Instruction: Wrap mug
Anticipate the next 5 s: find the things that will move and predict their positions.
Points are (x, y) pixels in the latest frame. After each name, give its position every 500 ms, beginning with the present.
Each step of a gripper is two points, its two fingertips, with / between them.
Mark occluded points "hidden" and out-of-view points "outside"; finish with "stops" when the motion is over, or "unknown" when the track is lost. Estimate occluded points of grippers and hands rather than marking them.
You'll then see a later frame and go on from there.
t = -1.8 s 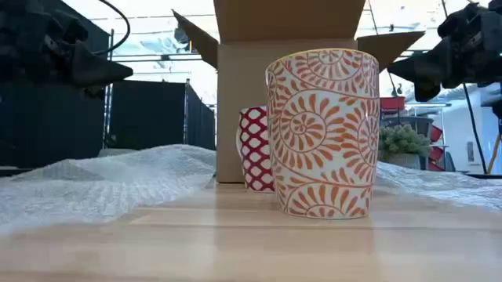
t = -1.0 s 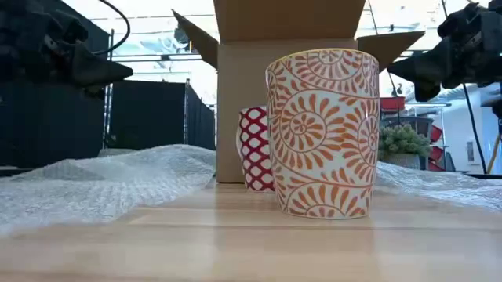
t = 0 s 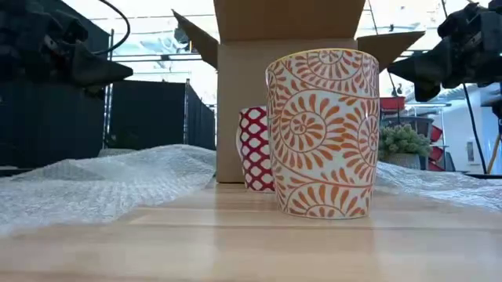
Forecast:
red and white patterned mug: (269, 149) (269, 149) (269, 149) (269, 149) (269, 149) (269, 149) (269, 149) (269, 149) (268, 149) (266, 149) (259, 148)
left gripper: (133, 71)/(129, 74) (133, 71)/(129, 74) (129, 44)/(126, 47) (124, 9)/(122, 13) outside outside outside (267, 84)/(273, 81) (263, 107)/(271, 102) (260, 139)/(267, 132) (260, 141)/(264, 136)

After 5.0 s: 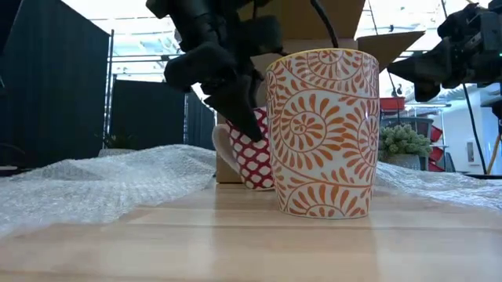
red and white patterned mug: (259, 148) (169, 144) (79, 140) (37, 137) (48, 129) (58, 131) (66, 136) stops
bubble wrap sheet: (98, 186) (98, 186) (98, 186) (98, 195) (108, 210) (116, 215) stops
left gripper: (260, 141)/(264, 136) (161, 134)/(166, 130) (62, 128)/(69, 124) (15, 127)/(22, 123) (28, 118)/(35, 114) (37, 120)/(44, 115) (43, 111)/(58, 109) (45, 86)/(72, 88) (45, 70)/(80, 75) outside outside
right gripper: (387, 67)/(390, 70) (387, 67)/(390, 70) (387, 67)/(390, 70) (387, 67)/(390, 70) (387, 67)/(390, 70) (387, 67)/(390, 70) (387, 67)/(390, 70) (387, 67)/(390, 70) (387, 67)/(390, 70) (387, 68)/(389, 71) (383, 77)/(385, 80)

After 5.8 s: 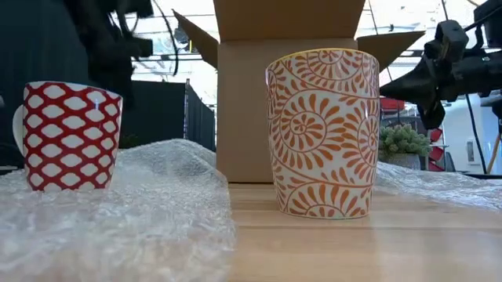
bubble wrap sheet: (116, 215) (116, 215) (116, 214) (114, 207) (108, 191) (103, 174) (108, 152) (115, 144) (113, 152) (110, 164) (108, 173)
open cardboard box: (289, 92) (289, 92) (289, 92) (289, 92) (289, 92) (289, 92) (289, 92) (289, 92) (289, 92) (282, 91) (274, 89)
left gripper: (112, 111)/(130, 110) (119, 132)/(137, 130) (126, 152)/(145, 151) (129, 144)/(145, 142) (125, 94)/(136, 91) (121, 43)/(126, 40) (109, 14)/(113, 11) outside outside outside (48, 19)/(56, 17)
right gripper: (376, 90)/(379, 93) (373, 94)/(376, 98) (369, 99)/(372, 102) (369, 86)/(371, 92) (375, 49)/(373, 59) (381, 12)/(375, 26) outside outside outside outside outside

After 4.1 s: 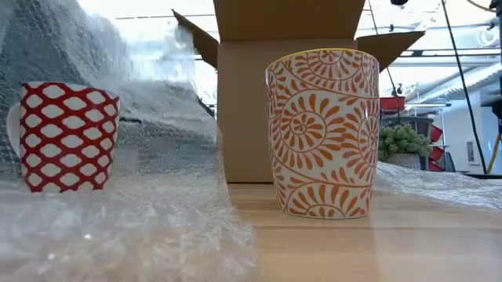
bubble wrap sheet: (112, 154) (110, 167) (108, 172) stops
open cardboard box: (289, 92) (280, 90) (273, 89) (271, 89) (273, 89) (277, 90) stops
right gripper: outside outside outside outside (319, 79)/(341, 84) (327, 84)/(351, 87) outside (67, 35)/(125, 59) (67, 42)/(121, 63) (68, 55)/(113, 71) (69, 67)/(106, 78)

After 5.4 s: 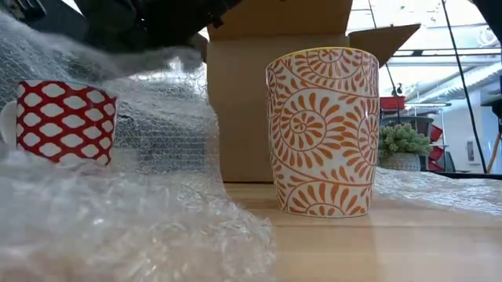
bubble wrap sheet: (111, 173) (111, 175) (111, 174) (102, 150) (101, 148) (101, 146) (100, 144) stops
left gripper: (33, 31)/(52, 30) (27, 33)/(61, 33) outside (27, 47)/(38, 43) (31, 46)/(43, 41) (35, 45)/(48, 39) (38, 47)/(52, 40) (38, 61)/(52, 55) (39, 75)/(52, 69) (46, 80)/(57, 72) (27, 79)/(42, 70)
right gripper: (69, 70)/(98, 80) (67, 74)/(88, 82) (67, 74)/(88, 82) (69, 81)/(85, 85) (70, 84)/(84, 86) (70, 86)/(82, 88) (71, 88)/(81, 89) (71, 89)/(81, 90) (71, 89)/(80, 91) (69, 89)/(79, 91) (63, 79)/(72, 81)

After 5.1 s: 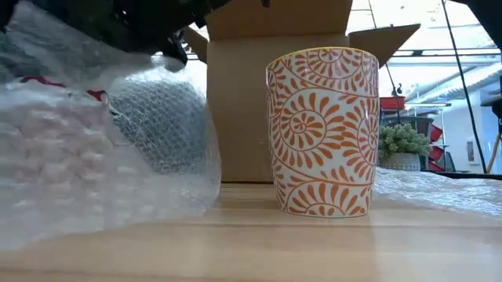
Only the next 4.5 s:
red and white patterned mug: (57, 133) (58, 134) (58, 134) (59, 135) (59, 135) (59, 134) (58, 133) (53, 132) (42, 132) (41, 133)
bubble wrap sheet: (99, 139) (99, 142) (99, 144) (100, 146) (99, 146) (99, 150) (98, 160) (98, 163) (93, 163) (90, 172)
left gripper: (22, 78)/(38, 69) (28, 80)/(42, 72) (35, 83)/(47, 74) (41, 85)/(52, 77) (32, 82)/(46, 74) (14, 77)/(34, 69) (6, 72)/(26, 66) (6, 64)/(24, 59) outside outside
right gripper: (61, 77)/(71, 79) (64, 83)/(73, 85) (66, 89)/(76, 91) (69, 96)/(78, 97) (69, 95)/(78, 97) (63, 88)/(77, 91) (50, 72)/(72, 78) (39, 55)/(67, 61) (47, 71)/(67, 76) (56, 91)/(69, 94)

